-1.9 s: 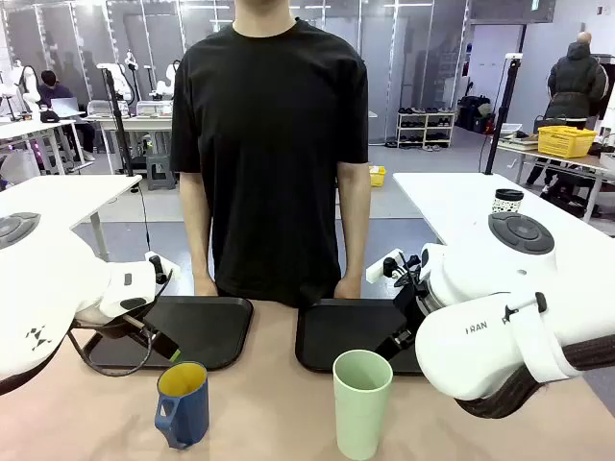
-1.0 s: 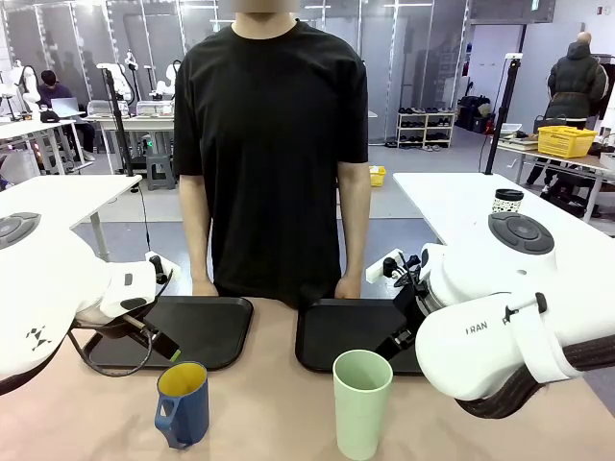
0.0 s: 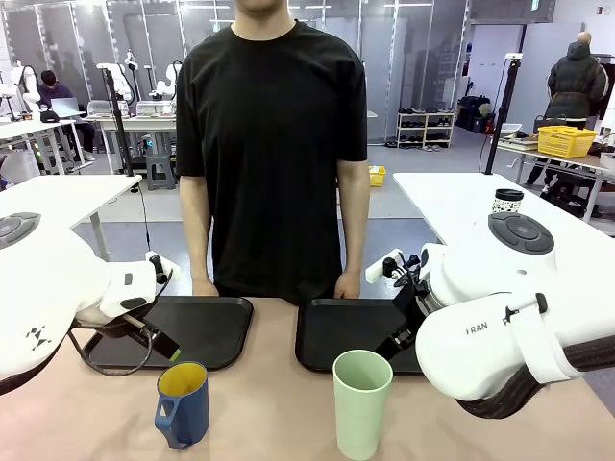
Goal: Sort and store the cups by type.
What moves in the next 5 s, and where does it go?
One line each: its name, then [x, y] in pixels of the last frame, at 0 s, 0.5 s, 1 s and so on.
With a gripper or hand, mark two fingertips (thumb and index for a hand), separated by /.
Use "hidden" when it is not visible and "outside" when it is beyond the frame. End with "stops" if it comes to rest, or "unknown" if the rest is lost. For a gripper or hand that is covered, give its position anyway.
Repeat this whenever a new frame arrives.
hand on the left: [216, 299]/[208, 309] [216, 299]/[208, 309] [216, 299]/[208, 309] [218, 299]/[210, 309] [219, 299]/[211, 309] [218, 299]/[209, 309] [216, 299]/[208, 309] [214, 298]/[205, 308] [191, 298]/[182, 308] [192, 298]/[183, 308] [205, 298]/[197, 308]
hand on the right: [335, 299]/[344, 308] [335, 298]/[343, 307] [334, 298]/[342, 306] [337, 298]/[345, 307] [339, 297]/[346, 307] [335, 290]/[342, 301] [332, 283]/[338, 294] [329, 235]/[349, 262] [314, 234]/[339, 266] [307, 239]/[331, 275] [310, 241]/[331, 280]
robot's left gripper: [175, 354]/[144, 333] [190, 300]/[155, 279] [205, 288]/[170, 262] [205, 288]/[170, 262] [167, 289]/[134, 272] [117, 289]/[83, 281] [123, 286]/[89, 281] stops
robot's right gripper: [415, 330]/[383, 354] [419, 260]/[384, 290] [411, 241]/[370, 274] [412, 240]/[371, 273] [480, 243]/[434, 264] [532, 272]/[484, 282] [533, 280]/[485, 285] [532, 280]/[485, 286] [532, 280]/[485, 286] [532, 280]/[484, 286] [491, 298]/[467, 324]

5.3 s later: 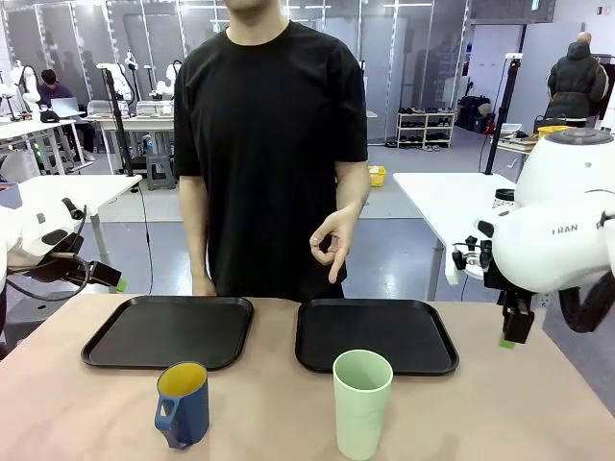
robot's right gripper: [502, 307]/[501, 343] [513, 305]/[519, 344] [506, 312]/[515, 351] [471, 334]/[484, 375] [431, 335]/[442, 378] [419, 341]/[435, 381] [418, 342]/[435, 380] [407, 351]/[425, 389] [387, 361]/[410, 398] [373, 371]/[401, 406] [361, 388]/[393, 423]

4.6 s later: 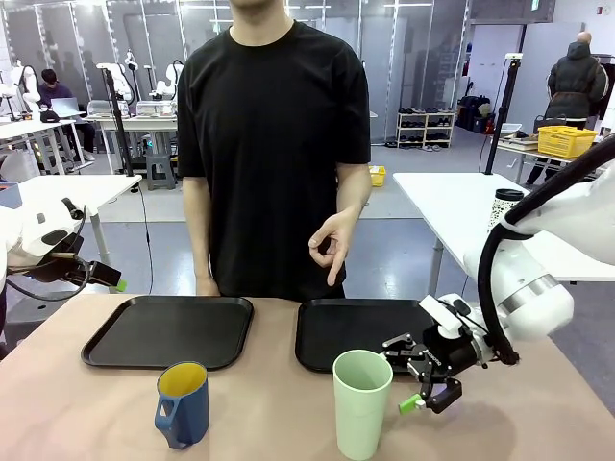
light green cup: [362, 403] [362, 403] [362, 403] [353, 402] [350, 404] [351, 406] [354, 407] [360, 380] [368, 355] stops
hand on the left: [219, 299]/[211, 309] [219, 299]/[211, 309] [219, 299]/[211, 309] [220, 299]/[212, 309] [220, 299]/[212, 309] [220, 299]/[212, 309] [220, 299]/[212, 309] [221, 299]/[214, 310] [223, 300]/[216, 310] [224, 300]/[216, 310] [202, 227]/[187, 238]
hand on the right: [311, 245]/[330, 285] [310, 247]/[329, 288] [310, 248]/[327, 290] [309, 249]/[327, 290] [310, 250]/[328, 291] [311, 250]/[330, 291] [311, 250]/[331, 290] [334, 279]/[345, 298] [343, 297]/[349, 305] stops
robot's right gripper: [370, 374]/[398, 409] [360, 392]/[394, 427] [352, 399]/[387, 434] [335, 387]/[368, 422] [327, 395]/[362, 430] [322, 400]/[359, 436] [329, 415]/[353, 439] [330, 397]/[359, 429] [346, 350]/[365, 385] stops

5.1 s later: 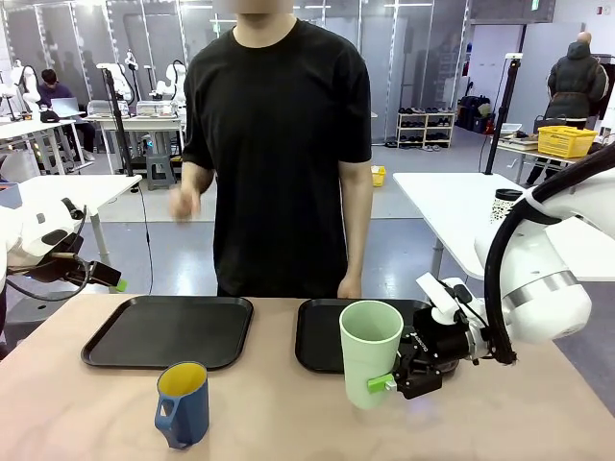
light green cup: [370, 353] [353, 341] [336, 329] [319, 317] [273, 298] [226, 279] [199, 286] [192, 294] [189, 299] stops
hand on the left: [197, 208]/[180, 220] [203, 222]/[185, 240] [209, 235]/[191, 261] [215, 249]/[196, 281] [222, 247]/[203, 280] [228, 246]/[211, 278] stops
hand on the right: [339, 299]/[346, 308] [336, 294]/[342, 304] [333, 290]/[339, 301] [331, 285]/[335, 297] [335, 290]/[340, 301] [338, 295]/[345, 305] stops
robot's right gripper: [347, 350]/[365, 385] [347, 350]/[366, 385] [346, 349]/[363, 383] [301, 315]/[314, 341] [251, 282]/[258, 302] [216, 272]/[218, 291] [192, 285]/[189, 304] [182, 292]/[177, 310] [183, 302]/[178, 318] [186, 301]/[180, 320] [189, 305]/[183, 324]

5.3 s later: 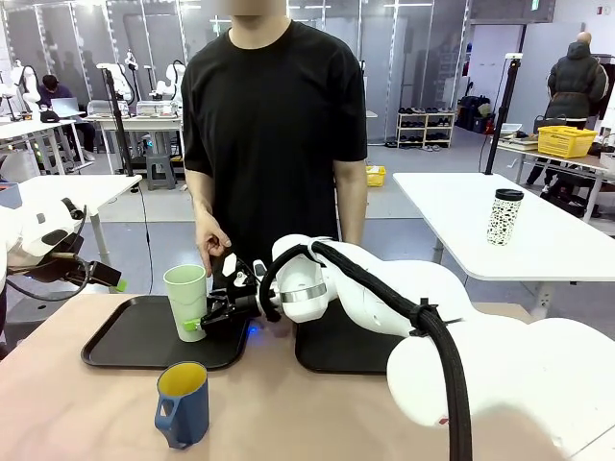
hand on the left: [230, 245]/[209, 277] [215, 291]/[210, 302] [217, 294]/[211, 303] [217, 294]/[211, 303] [217, 294]/[211, 303] [217, 294]/[211, 303] [218, 293]/[211, 303] [219, 293]/[211, 303] [181, 155]/[162, 148] [177, 153]/[152, 158] [197, 240]/[168, 277]
hand on the right: [340, 295]/[348, 304] [340, 295]/[348, 304] [340, 295]/[348, 304] [340, 295]/[348, 304] [340, 295]/[348, 304] [340, 295]/[348, 304] [340, 295]/[348, 304] [340, 295]/[348, 304] [337, 296]/[346, 304] [332, 295]/[340, 302] [324, 294]/[332, 300]
robot's right gripper: [190, 307]/[184, 326] [197, 308]/[191, 326] [210, 309]/[203, 325] [230, 313]/[223, 330] [239, 314]/[232, 332] [237, 313]/[230, 332] [237, 314]/[230, 332] [265, 303]/[254, 325] [354, 317]/[341, 348] [456, 324]/[442, 352] [484, 341]/[476, 372]

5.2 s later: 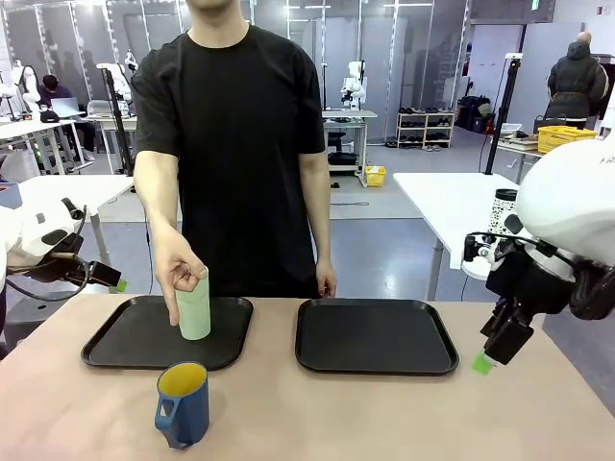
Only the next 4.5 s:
hand on the left: [205, 276]/[175, 325] [212, 279]/[180, 327] [221, 280]/[187, 327] [226, 281]/[190, 327] [227, 283]/[192, 328] [228, 283]/[194, 329] [228, 285]/[193, 331] [228, 288]/[193, 334] [225, 290]/[191, 336] [224, 291]/[189, 337]
hand on the right: [321, 293]/[329, 299] [330, 296]/[338, 302] [341, 297]/[349, 304] stops
robot's left gripper: [122, 287]/[88, 282] [123, 290]/[90, 284] [55, 339]/[43, 310] [35, 390]/[55, 354] [36, 383]/[53, 347] [47, 395]/[73, 356] [88, 395]/[108, 356] [107, 409]/[129, 367] [110, 423]/[134, 379] [117, 426]/[140, 384]

